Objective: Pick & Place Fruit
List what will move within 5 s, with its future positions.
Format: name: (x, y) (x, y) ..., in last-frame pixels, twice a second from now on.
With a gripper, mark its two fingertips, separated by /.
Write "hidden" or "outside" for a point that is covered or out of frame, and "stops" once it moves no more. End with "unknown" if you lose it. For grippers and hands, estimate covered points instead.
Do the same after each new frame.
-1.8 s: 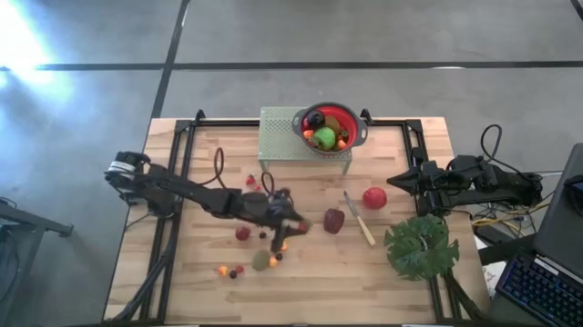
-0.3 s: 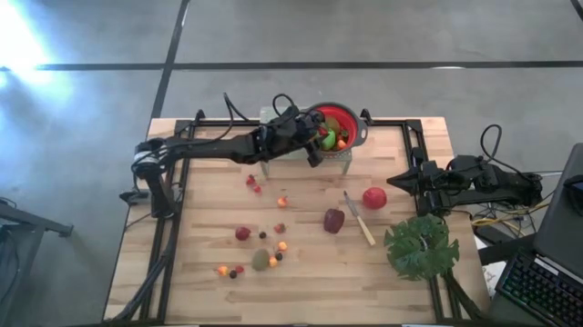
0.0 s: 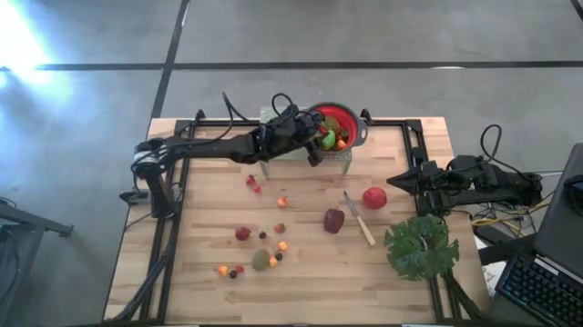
red strawberry: (322, 130) (322, 145) stops
robot's left gripper: (321, 120)/(327, 130) (319, 118)/(328, 132) (324, 111)/(333, 125) (317, 131)/(322, 148) (272, 160)/(276, 179) (256, 174)/(262, 192) (249, 180)/(256, 197) (243, 175)/(254, 189) (241, 168)/(253, 179) (242, 170)/(254, 179) (245, 174)/(257, 183)

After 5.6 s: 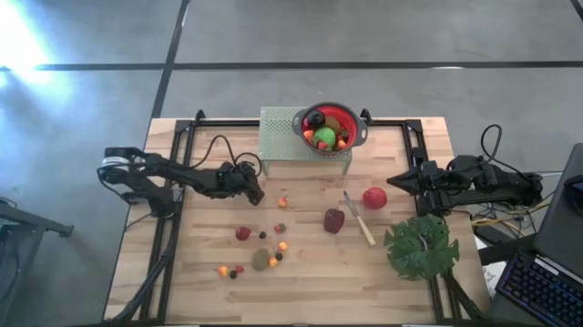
red strawberry: hidden hidden hidden (269, 176) (297, 165) (312, 154) (318, 143) (320, 138) stops
robot's left gripper: (247, 174)/(259, 183) (250, 176)/(256, 181) (250, 177)/(256, 182) (265, 174)/(270, 180) (300, 159)/(303, 167) (319, 135)/(324, 144) (318, 130)/(324, 139) (314, 127)/(322, 141) (307, 113)/(318, 129) (273, 141)/(282, 158) (260, 174)/(269, 192)

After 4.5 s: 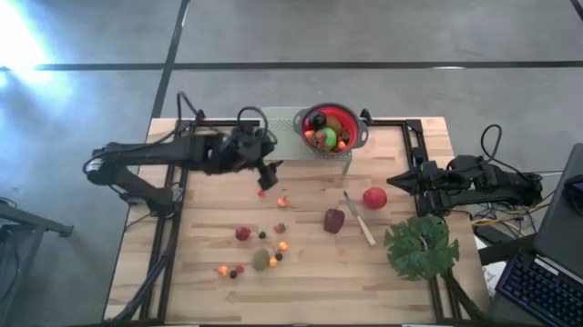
robot's left gripper: (273, 141)/(282, 158) (260, 174)/(269, 192) (264, 208)/(270, 226) (268, 211)/(273, 228) (272, 213)/(276, 230) (269, 213)/(273, 230) (251, 254)/(250, 271) (243, 263)/(244, 281) (244, 264)/(246, 282) (243, 264)/(246, 281) (241, 259)/(244, 276)

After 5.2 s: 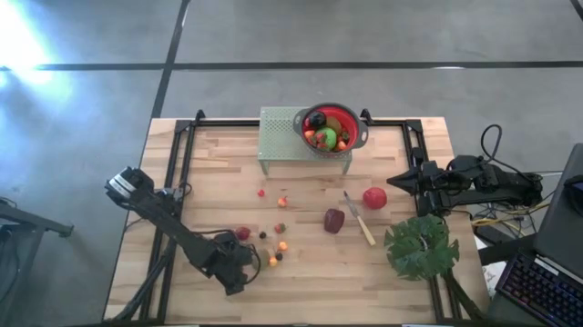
red raspberry: hidden hidden hidden (269, 230) (294, 207) (310, 160) (310, 134) (316, 132) (320, 131) hidden (314, 131)
robot's left gripper: (242, 258)/(245, 274) (242, 261)/(243, 269) (242, 262)/(243, 269) (257, 251)/(259, 258) (304, 212)/(307, 220) (311, 148)/(315, 154) (302, 123)/(307, 129) (313, 125)/(318, 131) (317, 124)/(322, 131) (315, 121)/(322, 134) (311, 130)/(317, 144)

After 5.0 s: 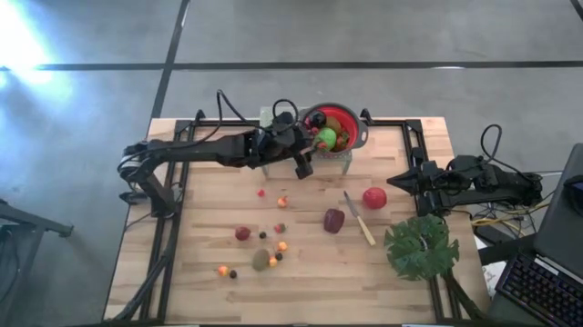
robot's left gripper: (311, 130)/(317, 144) (301, 162)/(303, 178) (279, 209)/(280, 225) (258, 257)/(259, 275) (236, 275)/(237, 292) (223, 270)/(225, 285) (220, 265)/(223, 278) (222, 264)/(224, 277) stops

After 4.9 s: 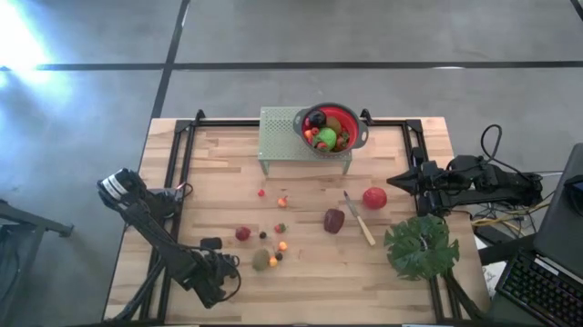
yellow-orange cherry: hidden hidden hidden (314, 190) (320, 144) (322, 134) (322, 132) (320, 133) stops
robot's left gripper: (226, 267)/(226, 275) (232, 263)/(232, 271) (280, 235)/(282, 244) (313, 181)/(317, 190) (319, 138)/(324, 146) (321, 127)/(326, 135) (320, 124)/(325, 132) (320, 120)/(328, 134) (319, 129)/(326, 144) (318, 155)/(324, 169) (306, 200)/(309, 215)

